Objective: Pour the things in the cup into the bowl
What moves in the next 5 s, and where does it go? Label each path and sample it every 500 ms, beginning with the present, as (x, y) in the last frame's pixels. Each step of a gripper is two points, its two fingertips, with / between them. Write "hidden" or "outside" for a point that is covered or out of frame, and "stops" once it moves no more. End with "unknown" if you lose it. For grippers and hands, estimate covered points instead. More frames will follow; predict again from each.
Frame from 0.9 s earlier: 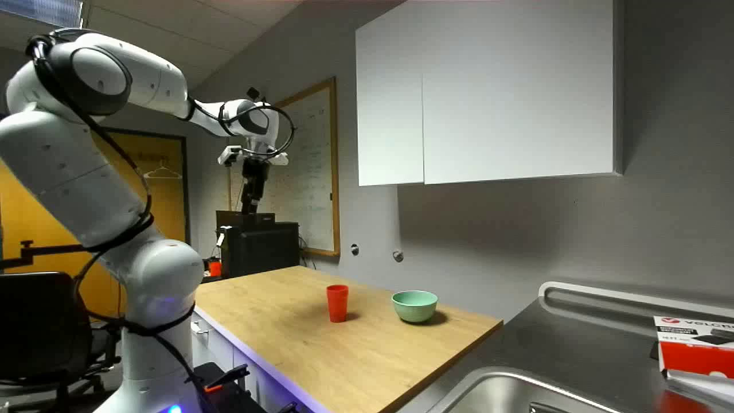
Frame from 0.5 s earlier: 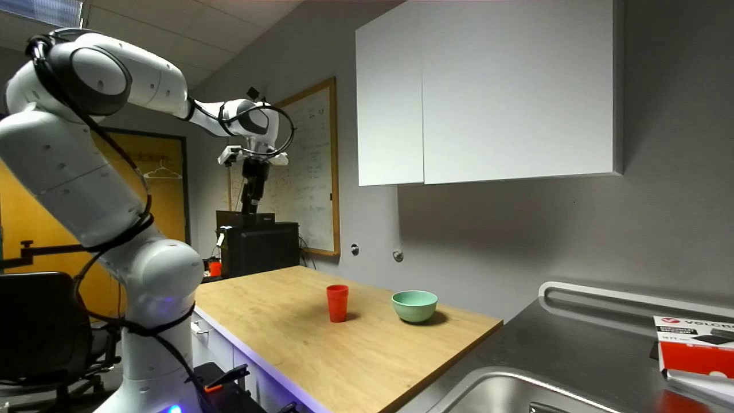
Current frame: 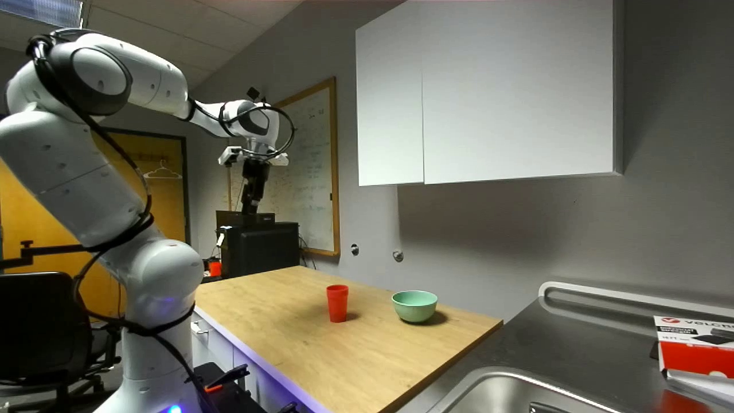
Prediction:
red plastic cup: (337, 303) (337, 303) (337, 303) (337, 303) (337, 303) (337, 303) (338, 303) (341, 302) (349, 299) (354, 280) (365, 262)
gripper: (253, 213)/(246, 215) (271, 221)/(262, 221) (300, 239)/(290, 235) (316, 257)/(304, 251) (322, 272)/(308, 265) (331, 286)/(317, 277) (341, 290)/(326, 281) (344, 293)/(335, 287) (345, 288)/(345, 288) (347, 270)/(346, 270) (358, 246)/(357, 246)

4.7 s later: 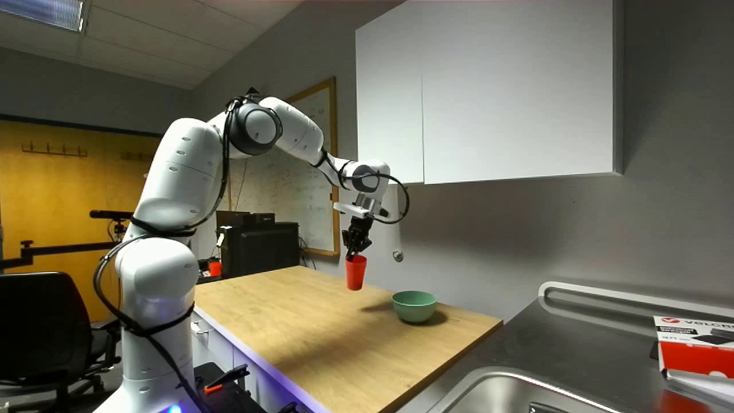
red plastic cup: (356, 272) (370, 257) (382, 245) (384, 254) (387, 258) (390, 245) (391, 237) (394, 232) (397, 234) hidden hidden
gripper: (349, 261)/(348, 260) (364, 241)/(363, 241) (377, 232)/(376, 231) (380, 244)/(379, 243) (385, 248)/(385, 247) (391, 236)/(391, 235) (394, 229)/(394, 228) (397, 223)/(397, 222) (400, 226)/(400, 225) (398, 232)/(398, 231) (396, 245)/(396, 244)

